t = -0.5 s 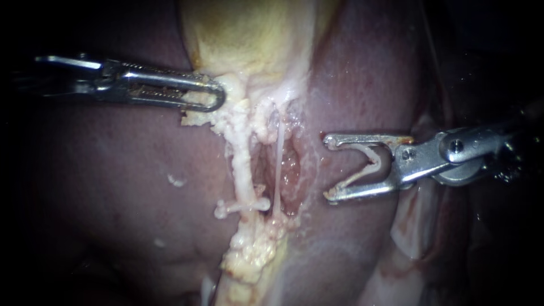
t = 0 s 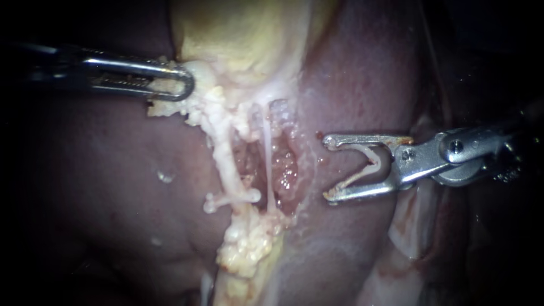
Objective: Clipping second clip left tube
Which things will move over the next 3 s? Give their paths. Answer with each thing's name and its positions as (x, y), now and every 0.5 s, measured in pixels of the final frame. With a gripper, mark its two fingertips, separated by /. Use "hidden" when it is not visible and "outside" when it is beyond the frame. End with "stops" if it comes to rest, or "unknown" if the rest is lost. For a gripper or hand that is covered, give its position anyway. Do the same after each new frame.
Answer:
white surgical clip: (357, 167) (319, 177) (283, 188) (252, 197) (228, 205) (226, 224) (219, 225)
white surgical clip: (232, 200) (231, 199) (230, 199) (228, 200) (223, 203) (223, 219) (222, 223)
thick white tissue tube: (225, 159) (224, 159) (222, 159) (220, 159) (217, 160) (217, 170) (216, 172)
right gripper: (325, 141)/(326, 199) (288, 153)/(288, 210) (253, 164)/(252, 220) (223, 172)/(222, 226) (195, 183)/(198, 233) (191, 206)/(196, 253) (187, 219)/(191, 241)

